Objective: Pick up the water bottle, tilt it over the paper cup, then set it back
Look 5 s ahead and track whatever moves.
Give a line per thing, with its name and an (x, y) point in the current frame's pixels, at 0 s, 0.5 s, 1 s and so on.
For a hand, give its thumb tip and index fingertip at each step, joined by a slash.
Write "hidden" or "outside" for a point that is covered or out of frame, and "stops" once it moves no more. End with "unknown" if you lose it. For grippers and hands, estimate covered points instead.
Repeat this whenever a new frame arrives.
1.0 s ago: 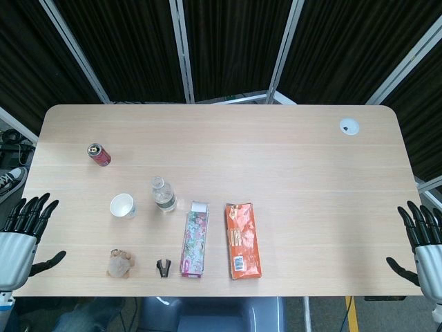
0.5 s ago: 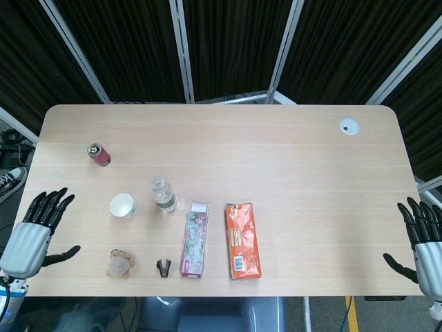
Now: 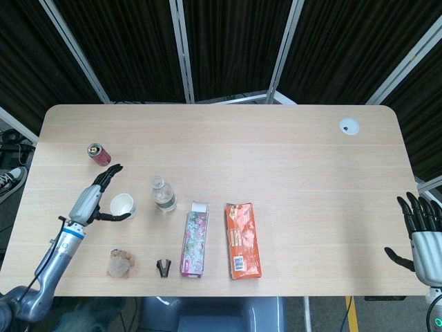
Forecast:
clear plastic water bottle: (164, 196) (164, 196) (164, 196) (165, 195) (169, 193) (172, 189) (156, 179) (106, 175) (81, 185) stops
left robot hand: (130, 214)/(122, 167) (152, 207)/(146, 163) (169, 207)/(166, 164) (176, 205)/(173, 164) (184, 204)/(184, 176) (186, 196)/(186, 189) (172, 187)/(171, 181) (121, 183)/(120, 174) (92, 194)/(90, 175) (88, 198)/(92, 176) (85, 197)/(93, 174)
right robot hand: (385, 248)/(398, 197) (388, 247)/(402, 196) (391, 245)/(405, 194) (391, 245)/(404, 194) (392, 245)/(405, 194) (392, 246)/(405, 195) (392, 247)/(405, 196) (393, 249)/(408, 198) stops

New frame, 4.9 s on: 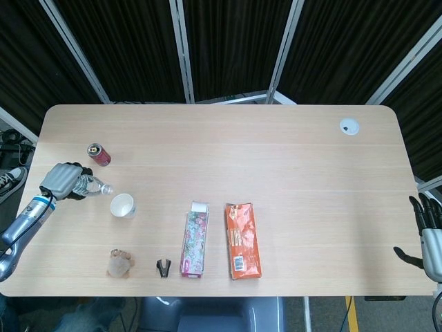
clear plastic water bottle: (81, 184) (80, 184) (79, 184) (78, 183) (83, 178) (119, 165) (152, 180) (167, 192) (169, 198) stops
left robot hand: (85, 197)/(93, 174) (84, 198)/(93, 175) (83, 198)/(93, 175) (82, 197)/(92, 174) (90, 191)/(96, 169) (139, 172)/(137, 164) (170, 187)/(168, 179) (185, 200)/(183, 187) (185, 208)/(182, 180) (169, 207)/(163, 164) (129, 208)/(120, 160)
right robot hand: (394, 248)/(410, 196) (395, 248)/(411, 196) (395, 248)/(411, 197) (396, 248)/(412, 197) (396, 248)/(412, 197) (396, 248)/(412, 196) (398, 248)/(415, 197) (398, 248)/(416, 198) (396, 248)/(415, 198) (396, 249)/(415, 198) (398, 248)/(419, 196)

